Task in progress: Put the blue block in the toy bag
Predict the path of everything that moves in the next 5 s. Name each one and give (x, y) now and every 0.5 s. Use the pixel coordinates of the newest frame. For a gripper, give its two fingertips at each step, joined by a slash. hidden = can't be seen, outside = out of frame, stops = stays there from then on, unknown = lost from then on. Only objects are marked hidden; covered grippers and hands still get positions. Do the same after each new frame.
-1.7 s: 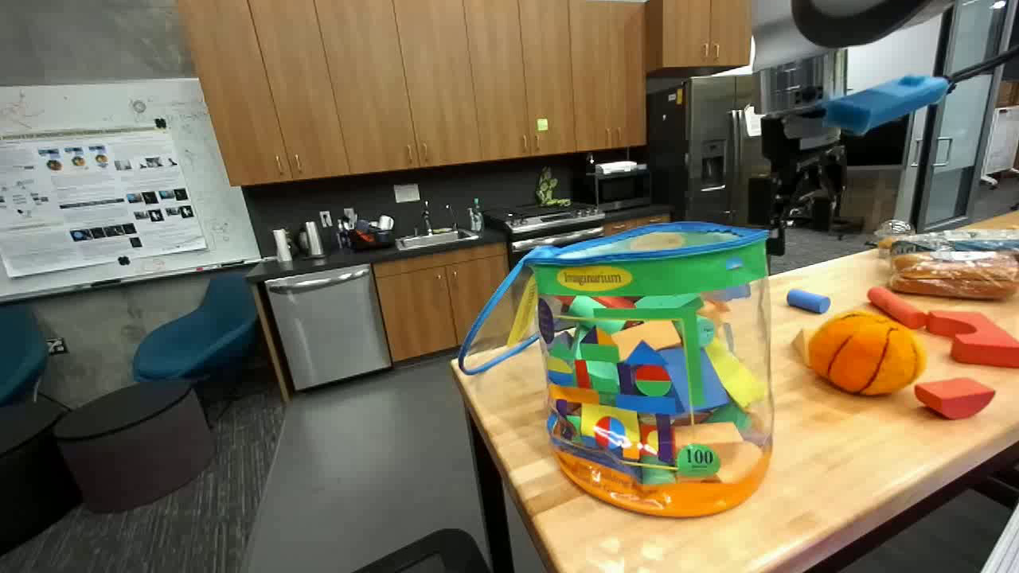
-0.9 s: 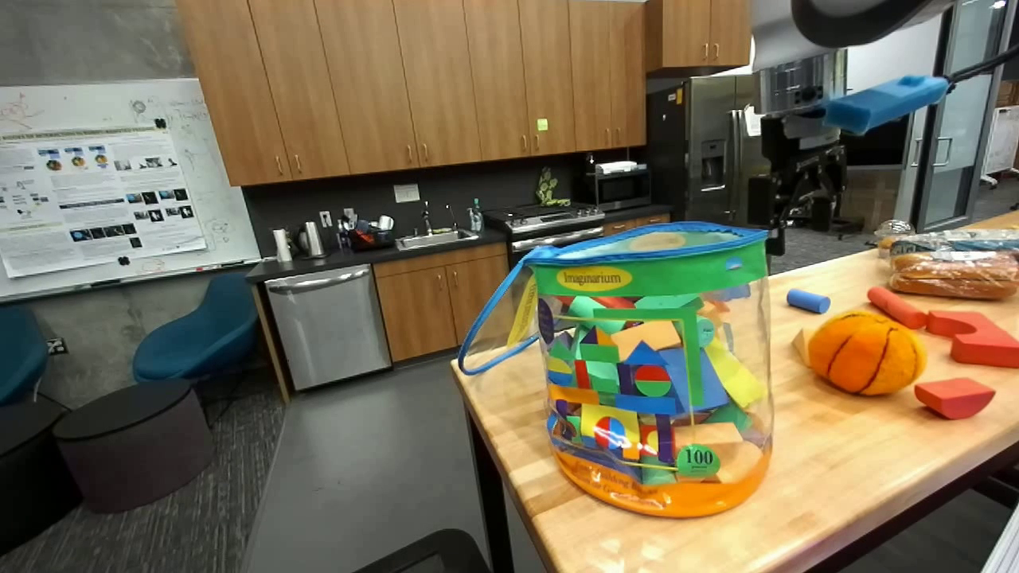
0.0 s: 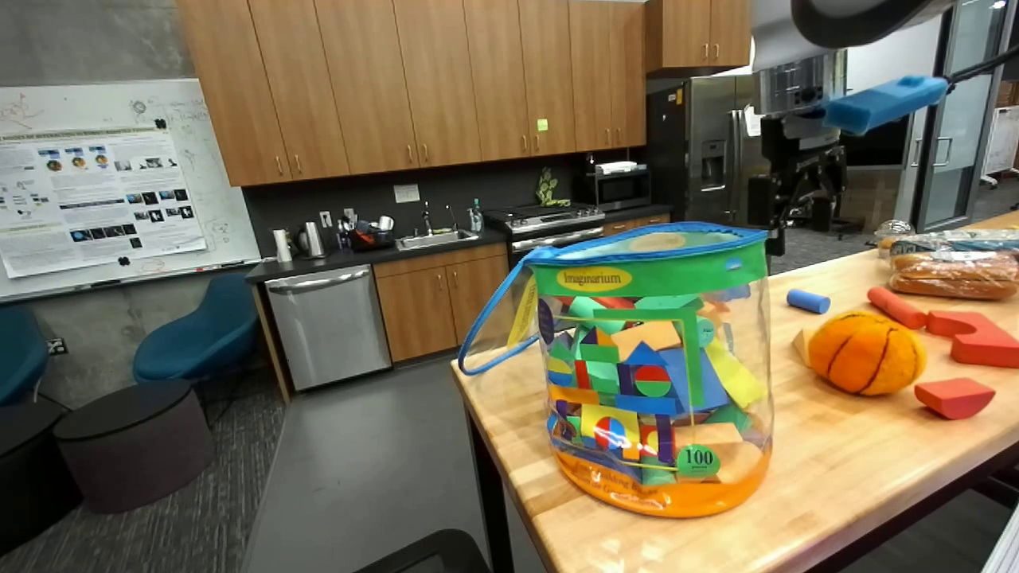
gripper: (817, 234)/(775, 256) (823, 228)/(780, 248) (855, 194)/(813, 211) (849, 180)/(810, 190) (848, 187)/(809, 194) (850, 190)/(811, 198) (850, 190)/(811, 198) (843, 204)/(802, 212) (857, 231)/(813, 236) (858, 242)/(813, 245) (848, 233)/(811, 241)

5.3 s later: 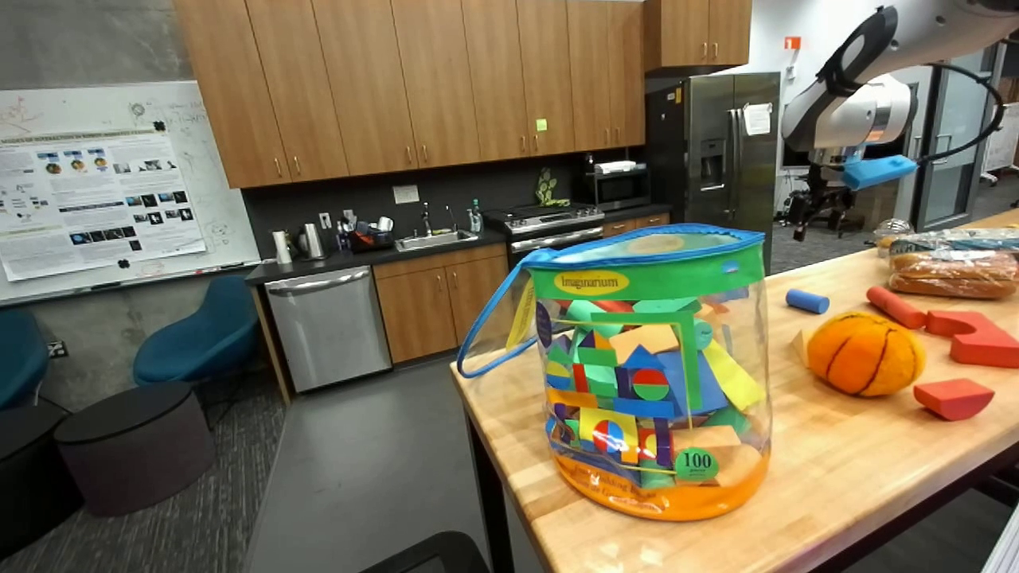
gripper: (830, 231)/(799, 241) (823, 237)/(796, 247) (818, 247)/(792, 258) (815, 277)/(791, 288) (824, 296)/(798, 308) (808, 303)/(777, 310) (804, 298)/(772, 303) (804, 294)/(774, 303) (804, 291)/(779, 304) (805, 295)/(782, 308) (814, 298)/(791, 311)

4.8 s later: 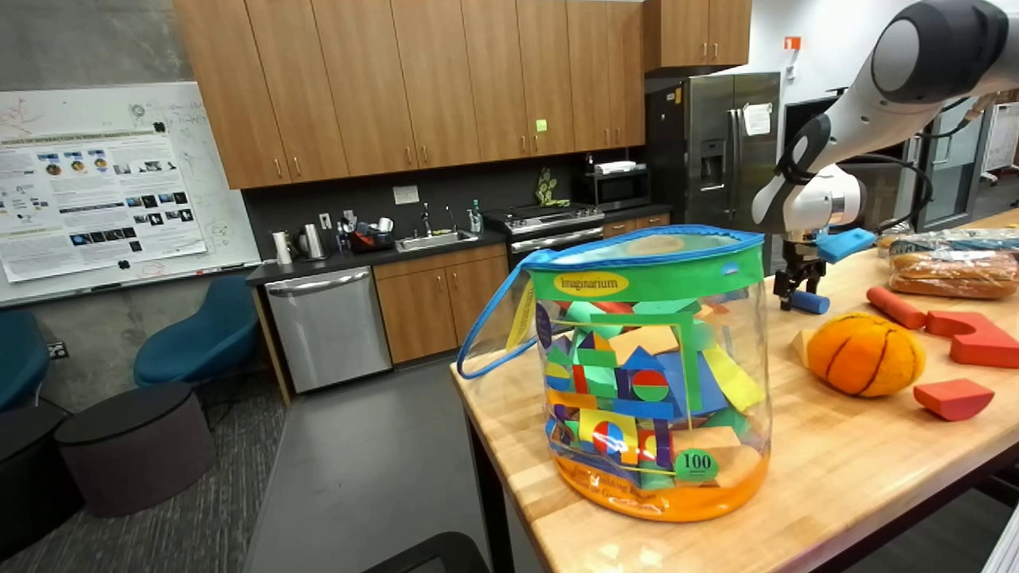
blue cylindrical block: (807, 301) (808, 300) (809, 295) (809, 259) (795, 208) (776, 167) (732, 152) (690, 158) (671, 177) (662, 199) (651, 225)
gripper: (809, 296)/(786, 309) (814, 301)/(793, 312) (808, 298)/(797, 303) (810, 260)/(798, 266) (791, 207)/(779, 214) (775, 165)/(763, 173) (728, 149)/(719, 160) (682, 157)/(676, 171) (646, 172)/(642, 188) (634, 199)/(633, 215) (651, 205)/(652, 228)

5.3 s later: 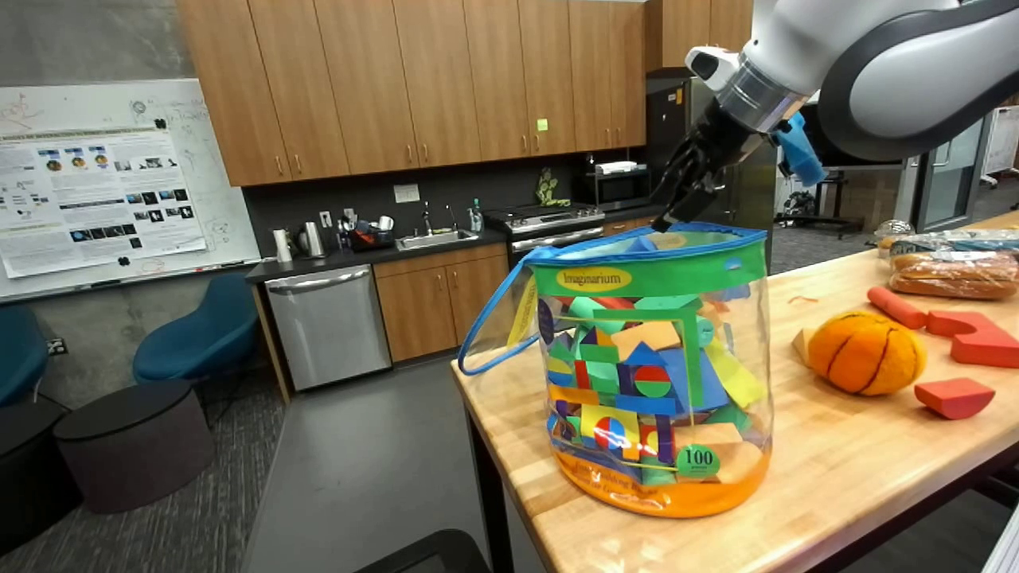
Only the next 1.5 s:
gripper: (654, 202)/(655, 229) (662, 188)/(659, 221) (712, 168)/(694, 190) (773, 186)/(746, 199)

